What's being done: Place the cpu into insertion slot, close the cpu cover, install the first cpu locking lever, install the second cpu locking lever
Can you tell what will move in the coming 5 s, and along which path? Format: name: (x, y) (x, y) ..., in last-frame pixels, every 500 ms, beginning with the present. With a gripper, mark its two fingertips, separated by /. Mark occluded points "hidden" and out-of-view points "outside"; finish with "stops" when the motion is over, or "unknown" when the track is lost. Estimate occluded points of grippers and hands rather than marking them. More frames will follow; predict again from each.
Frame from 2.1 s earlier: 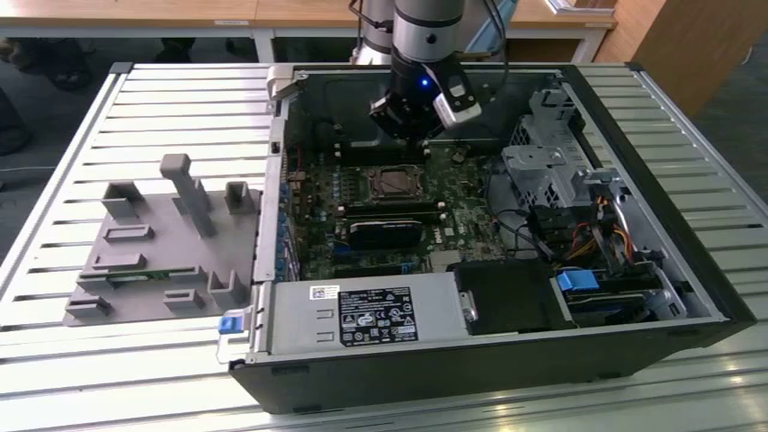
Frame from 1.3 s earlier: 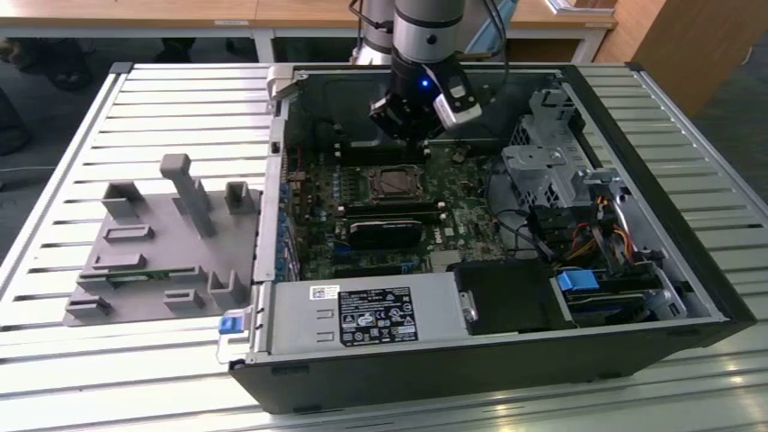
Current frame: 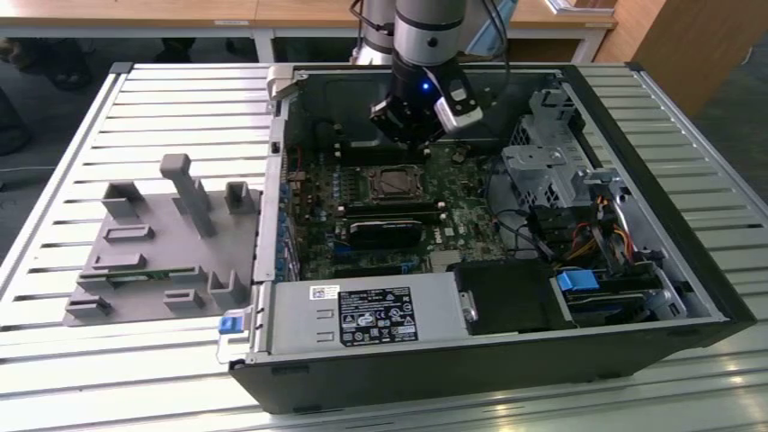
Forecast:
gripper: (410, 160)/(410, 160) (411, 162)/(410, 162) (411, 164)/(411, 164) (411, 165)/(411, 165) (412, 167)/(412, 167) (413, 170)/(413, 170) (414, 173)/(413, 173) (415, 176)/(414, 176) stops

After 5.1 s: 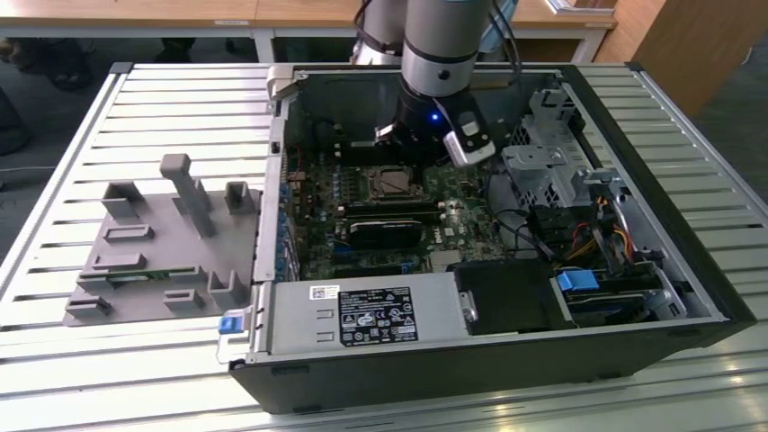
metal cpu locking lever: (425, 186) (421, 186) (418, 186) (413, 187) (407, 188) (403, 190) (400, 191) stops
gripper: (416, 182)/(416, 182) (416, 186)/(416, 186) (412, 187)/(411, 187) (407, 188)/(407, 188) (398, 189)/(398, 189) (391, 190)/(391, 190) (388, 193)/(388, 193) (387, 195)/(387, 195) (387, 195)/(387, 195) (384, 196)/(384, 196) (380, 197)/(379, 197)

